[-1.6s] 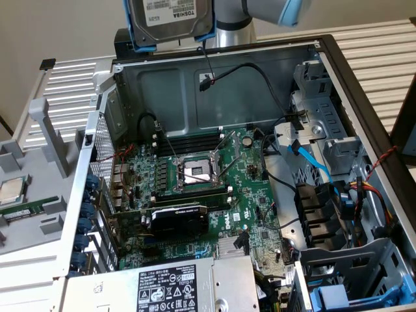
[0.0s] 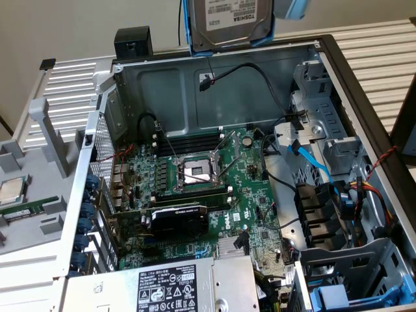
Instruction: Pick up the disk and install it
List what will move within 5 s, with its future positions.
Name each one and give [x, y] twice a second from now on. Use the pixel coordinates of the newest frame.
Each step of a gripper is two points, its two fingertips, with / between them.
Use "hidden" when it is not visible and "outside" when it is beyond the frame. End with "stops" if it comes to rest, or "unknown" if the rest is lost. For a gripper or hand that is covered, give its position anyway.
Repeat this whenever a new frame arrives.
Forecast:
hard disk in blue caddy: [229, 0] [240, 0] [251, 0] [261, 0] [272, 0] [276, 0] [280, 0] [285, 0] [290, 1] [295, 2] [300, 3]

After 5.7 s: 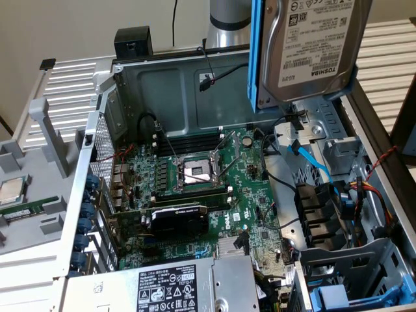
hard disk in blue caddy: [312, 8] [319, 13] [326, 17] [334, 21] [342, 27] [346, 30] [348, 32] [348, 32] [348, 33] [350, 36] [355, 42]
black robot gripper: outside outside outside outside [331, 4]/[326, 0] [335, 7]/[329, 2] [337, 9]/[331, 3] [337, 9]/[331, 3] [337, 10]/[331, 4] [339, 13]/[333, 6] [344, 20]/[338, 13]

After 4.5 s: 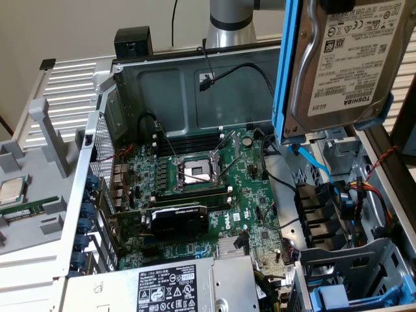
hard disk in blue caddy: [350, 36] [355, 42] [358, 48] [362, 53] [364, 59] [366, 65] [367, 71] [373, 80] [378, 89] [384, 98] [390, 106]
black robot gripper: [339, 13]/[333, 6] [344, 20]/[338, 13] [348, 26]/[341, 19] [352, 31]/[345, 23] [353, 38]/[347, 30] [355, 45]/[348, 36] [356, 51]/[350, 42] [362, 62]/[355, 52] [367, 73]/[360, 62] [372, 83]/[365, 73] [379, 92]/[371, 81]

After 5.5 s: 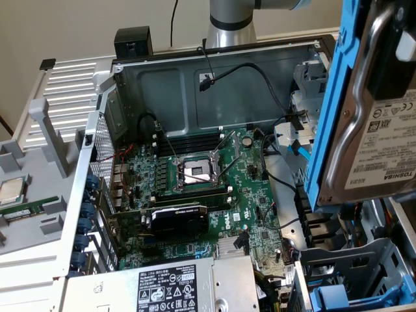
hard disk in blue caddy: [398, 112] [403, 123] [406, 134] [407, 143] [406, 151] [404, 156] [403, 158] [401, 166] [399, 174] [398, 178] [397, 183]
black robot gripper: [388, 98]/[380, 87] [394, 110]/[386, 99] [397, 122]/[389, 111] [399, 133]/[390, 121] [397, 142]/[389, 130] [394, 149]/[386, 136] [394, 151]/[386, 139] [392, 160]/[384, 147] [390, 169]/[382, 156] [389, 174]/[382, 161] [389, 179]/[381, 166]

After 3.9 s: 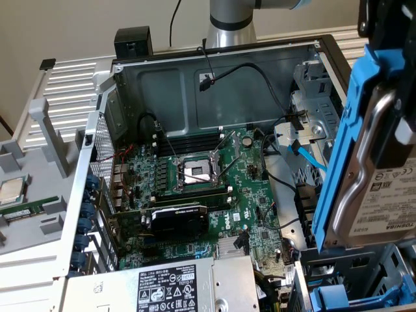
hard disk in blue caddy: [399, 173] [398, 177] [398, 182] [397, 186] [395, 192] [393, 198] [390, 204] [389, 208] [387, 211] stops
black robot gripper: [390, 168]/[382, 155] [389, 173]/[382, 160] [389, 178]/[381, 165] [388, 183]/[380, 170] [387, 189]/[379, 176] [385, 196]/[377, 183] [383, 202]/[375, 189] [380, 207]/[372, 194] [379, 210]/[371, 197] [378, 212]/[370, 199] [376, 213]/[369, 200]

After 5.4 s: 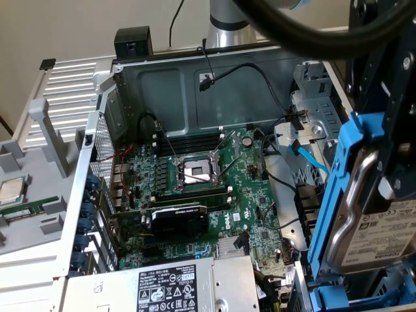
hard disk in blue caddy: [384, 213] [383, 215] [382, 216] [381, 216] [380, 216] [379, 217] [379, 218] stops
black robot gripper: [376, 213]/[368, 200] [375, 214]/[367, 201] [374, 215]/[366, 202] [373, 216]/[365, 203] [372, 216]/[364, 203] [371, 217]/[363, 204] [370, 218]/[363, 205] stops

